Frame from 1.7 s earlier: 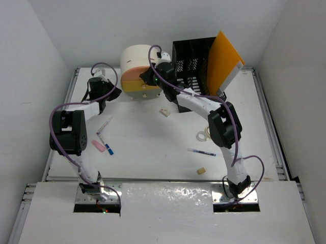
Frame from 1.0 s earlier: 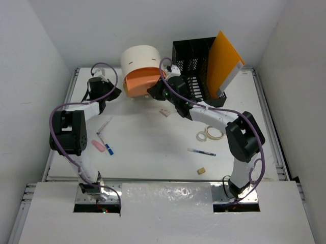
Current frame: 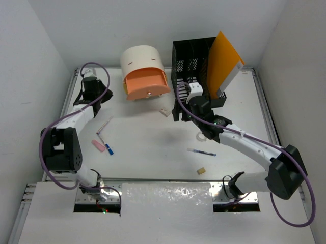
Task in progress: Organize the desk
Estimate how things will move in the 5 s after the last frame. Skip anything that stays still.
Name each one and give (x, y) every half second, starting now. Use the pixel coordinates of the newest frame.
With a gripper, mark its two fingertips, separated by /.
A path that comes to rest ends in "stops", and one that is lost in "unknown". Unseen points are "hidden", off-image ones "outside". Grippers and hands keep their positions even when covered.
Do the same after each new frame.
white eraser: (165, 112) (165, 112) (165, 112) (165, 112) (165, 112) (165, 111) (164, 112) (170, 118) hidden hidden hidden
robot's left gripper: (110, 93)/(111, 92) (112, 107)/(113, 106) (109, 108)/(110, 107) (107, 107)/(109, 106) (105, 102)/(106, 101) (104, 100)/(106, 99) (104, 98)/(105, 97) stops
robot's right gripper: (173, 111)/(186, 108) (171, 130)/(181, 124) (165, 123)/(175, 117) (164, 124)/(172, 118) (165, 117)/(174, 114) (161, 114)/(170, 111) (166, 114)/(168, 113) (174, 122)/(174, 122) (174, 122)/(182, 119) (171, 121)/(179, 118) (176, 124)/(179, 123)

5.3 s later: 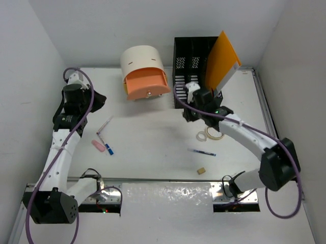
white eraser: hidden (160, 76) (152, 79) (150, 85) (150, 85) (150, 85) (150, 85) (150, 85) (150, 85) hidden hidden
robot's left gripper: (103, 98)/(105, 97) (107, 109)/(109, 108) (105, 107)/(107, 106) (104, 108)/(106, 107) (109, 116)/(111, 116) (116, 123)/(118, 123) (117, 124)/(119, 123) (116, 125)/(118, 125) (115, 125)/(117, 125) (112, 125)/(114, 124) (111, 125)/(113, 124)
robot's right gripper: (184, 115)/(187, 114) (162, 75)/(166, 73) (151, 79)/(154, 77) (161, 86)/(171, 79) (194, 141)/(206, 138) (201, 166)/(214, 166) (199, 170)/(211, 168) (196, 172)/(205, 169) (192, 150)/(194, 150) (154, 101)/(156, 99) (149, 79)/(152, 78)

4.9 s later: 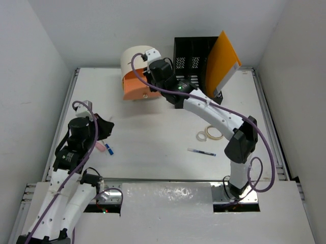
salmon orange drawer: (144, 85) (144, 85) (144, 85) (144, 85) (144, 83) (143, 78) (142, 75) stops
robot's left gripper: (111, 124)/(113, 124) (109, 124)/(111, 123) (108, 105)/(110, 105) (111, 80)/(113, 80) (112, 83)/(113, 83) (108, 92)/(110, 91) (105, 97)/(106, 97) (105, 100)/(107, 100) (105, 104)/(106, 103) stops
robot's right gripper: (149, 80)/(152, 79) (143, 79)/(154, 76) (155, 80)/(168, 75) (149, 101)/(160, 98) (139, 97)/(149, 94) (134, 85)/(145, 82) (133, 81)/(145, 78) (132, 81)/(144, 77) (141, 88)/(151, 87) (142, 85)/(150, 87) (142, 83)/(146, 84)

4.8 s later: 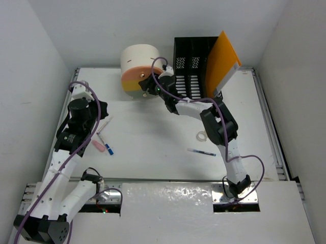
yellow drawer: (143, 84) (142, 84) (143, 85) (144, 88) (146, 92) stops
robot's right gripper: (141, 82)/(147, 84) (143, 83)/(146, 85) (143, 83)/(144, 83) (147, 89)/(148, 90) (148, 101)/(149, 101) (153, 103)/(166, 105) (198, 122)/(210, 124) (215, 128)/(221, 130) (206, 120)/(213, 122) (206, 124)/(209, 126) (210, 132)/(210, 132)

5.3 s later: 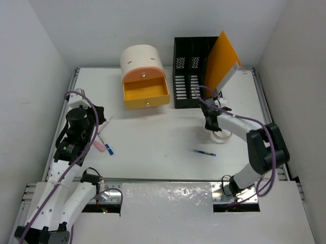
large beige tape roll: (222, 133) hidden (153, 82) (151, 92) (153, 96) stops
small clear tape roll: (202, 136) (202, 136) (202, 136) (202, 136) (202, 136) (202, 136) (202, 136) (202, 136) (202, 132) (187, 107) (160, 83)
robot's right gripper: (213, 129)/(213, 129) (178, 82)/(178, 82) (148, 82)/(148, 82) (142, 77)/(148, 76) (173, 95)/(182, 93) (197, 136)/(205, 136) (204, 141)/(210, 141) (206, 134)/(211, 135) (207, 136)/(207, 136) (196, 100)/(196, 100) (162, 79)/(164, 79)

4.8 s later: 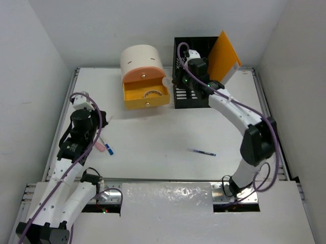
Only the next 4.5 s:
salmon orange drawer: (143, 74) (143, 74) (143, 74) (143, 74) (143, 72) (142, 70) stops
yellow drawer: (146, 94) (146, 94) (146, 94) (146, 94) (145, 90) (144, 86) (144, 82) (144, 79) stops
large beige tape roll: (153, 96) (153, 96) (152, 96) (152, 96) (152, 92) (151, 86) hidden hidden hidden hidden
small clear tape roll: (168, 82) (150, 84) (144, 85) (144, 85) (144, 82) hidden hidden hidden hidden hidden
robot's left gripper: (103, 113)/(104, 112) (102, 111)/(104, 111) (104, 109)/(105, 109) (105, 115)/(107, 114) (106, 117)/(107, 117) (105, 120)/(106, 119) (104, 120)/(106, 120) (105, 120)/(106, 119) (108, 116)/(109, 115) (108, 116)/(110, 115)
robot's right gripper: (173, 81)/(173, 81) (152, 81)/(162, 81) (148, 109)/(157, 108) (145, 107)/(154, 106) (143, 103)/(153, 102) (140, 94)/(150, 93) (137, 85)/(147, 84) (139, 81)/(149, 80) (151, 90)/(160, 91) (148, 86)/(154, 88)

